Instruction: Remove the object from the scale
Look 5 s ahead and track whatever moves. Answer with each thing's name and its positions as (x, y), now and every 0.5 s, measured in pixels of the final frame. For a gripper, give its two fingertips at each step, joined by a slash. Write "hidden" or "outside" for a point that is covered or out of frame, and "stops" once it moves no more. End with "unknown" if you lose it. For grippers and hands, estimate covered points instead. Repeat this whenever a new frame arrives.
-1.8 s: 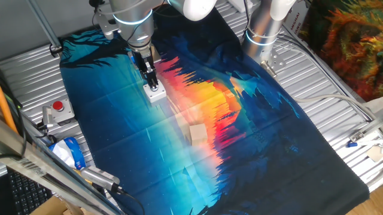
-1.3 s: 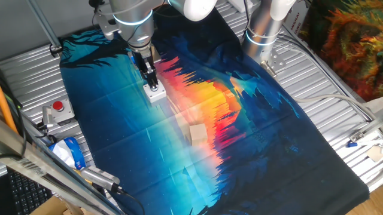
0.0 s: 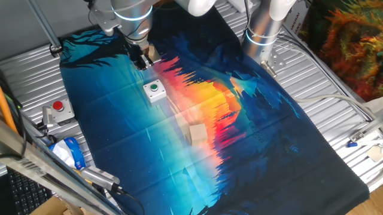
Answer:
gripper: (140, 68)/(140, 68) (140, 68)/(140, 68) (136, 58)/(136, 58) (121, 44)/(121, 44) (120, 42)/(120, 42) (134, 46)/(134, 46) (139, 49)/(138, 47) (144, 51)/(137, 47) (152, 53)/(145, 50) (151, 49)/(143, 47) (145, 51)/(137, 49)

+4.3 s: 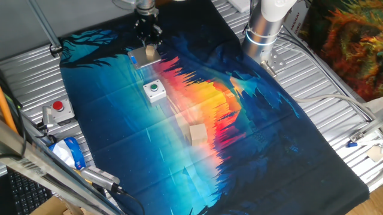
gripper: (154, 49)/(146, 46) (145, 50)/(138, 47) (145, 52)/(138, 49) (152, 52)/(141, 48) stops

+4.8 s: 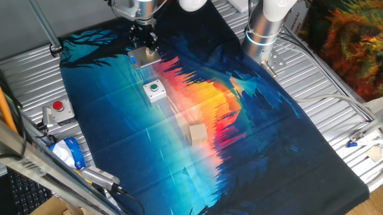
small wooden block: (150, 51) (150, 51) (149, 51) (149, 51) (148, 51) (148, 51) (143, 49) (131, 51) (130, 61) (129, 70) (127, 79)
gripper: (150, 53)/(138, 48) (149, 54)/(137, 49) (149, 55)/(137, 51) (153, 55)/(141, 51) (152, 55)/(142, 52) (150, 55)/(145, 53) (144, 54)/(139, 52) (133, 55)/(128, 52) (128, 60)/(123, 57) (126, 74)/(122, 70) (126, 85)/(123, 81)

